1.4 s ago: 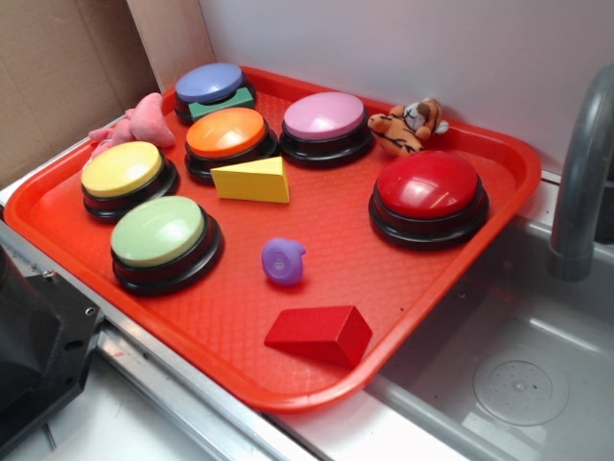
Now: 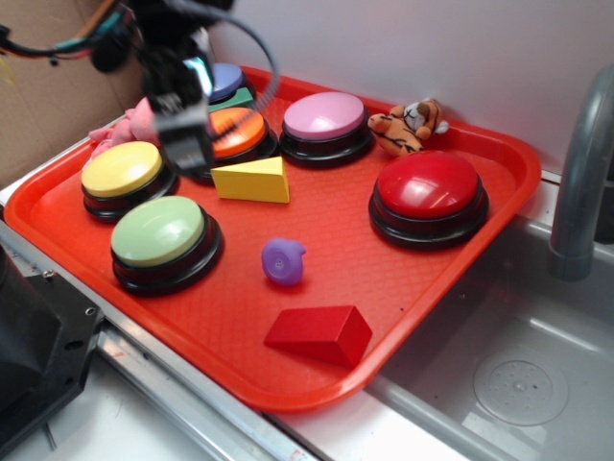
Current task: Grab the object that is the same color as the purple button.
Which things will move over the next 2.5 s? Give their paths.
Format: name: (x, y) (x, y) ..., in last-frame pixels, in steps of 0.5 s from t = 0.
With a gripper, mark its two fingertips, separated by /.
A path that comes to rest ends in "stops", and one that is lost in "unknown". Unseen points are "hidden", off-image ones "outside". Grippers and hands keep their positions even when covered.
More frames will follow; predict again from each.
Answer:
purple rubber duck: (283, 261) (283, 261) (283, 261) (285, 262) hidden (199, 113)
robot's right gripper: (208, 108)/(209, 161) (280, 189)/(276, 247) (290, 241)/(286, 299) (296, 257)/(297, 297) (275, 240)/(282, 273) (204, 136)/(229, 158)

